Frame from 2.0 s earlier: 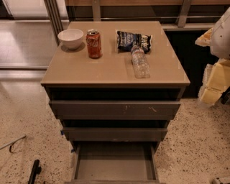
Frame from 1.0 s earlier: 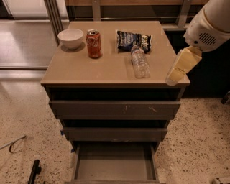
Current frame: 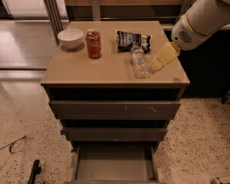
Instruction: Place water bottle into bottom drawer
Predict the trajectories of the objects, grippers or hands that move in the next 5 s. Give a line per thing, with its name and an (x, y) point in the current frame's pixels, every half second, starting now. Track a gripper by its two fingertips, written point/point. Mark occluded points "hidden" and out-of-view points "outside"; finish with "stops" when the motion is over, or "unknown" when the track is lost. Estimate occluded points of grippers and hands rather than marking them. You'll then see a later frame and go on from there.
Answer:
clear plastic water bottle: (140, 62) (140, 62) (140, 62) (140, 62) (140, 62) (140, 62) (140, 61) (141, 59) (144, 59) (143, 58) (147, 56)
robot gripper with yellow fingers: (150, 72)/(151, 68) (142, 74)/(143, 69) (133, 73)/(136, 68) (125, 70)/(133, 67) (123, 67)/(138, 65) (125, 67)/(147, 67) (127, 69)/(150, 68) (128, 69)/(149, 67) (131, 68)/(149, 66) (135, 66)/(147, 61) (142, 63)/(151, 55)

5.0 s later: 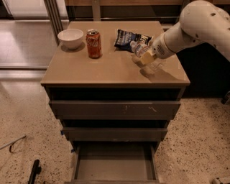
clear plastic water bottle: (147, 56) (145, 57) (146, 54) (149, 49) (151, 51) (154, 57) (158, 64) (157, 70) (152, 84) (145, 104) (143, 110)
robot gripper with yellow fingers: (142, 63)/(151, 55) (139, 64)/(148, 56) (141, 61)/(149, 51) (145, 57)/(151, 44) (150, 60)/(153, 44) (155, 67)/(155, 49) (163, 74)/(160, 54) (161, 80)/(157, 60) (153, 93)/(151, 75) (148, 113)/(144, 96) (147, 119)/(143, 102)

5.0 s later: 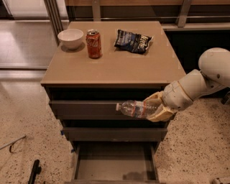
clear plastic water bottle: (143, 110) (137, 133) (134, 141) (131, 150) (129, 156) (127, 160) (125, 161) (121, 164) (120, 164) (119, 165) (118, 165)
robot gripper with yellow fingers: (147, 119)/(143, 102) (141, 141)/(137, 125) (138, 149)/(134, 133) (135, 157)/(132, 142) (134, 164)/(129, 149) (132, 167)/(127, 153) (128, 168)/(125, 155) (124, 170)/(121, 158) (123, 171)/(120, 158) (122, 171)/(119, 158) (120, 170)/(118, 158)

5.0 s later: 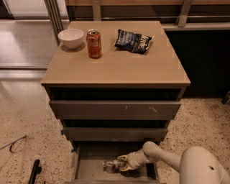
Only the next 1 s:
robot gripper with yellow fingers: (120, 170)/(118, 158) (120, 171)/(118, 159) (121, 175)/(118, 161)

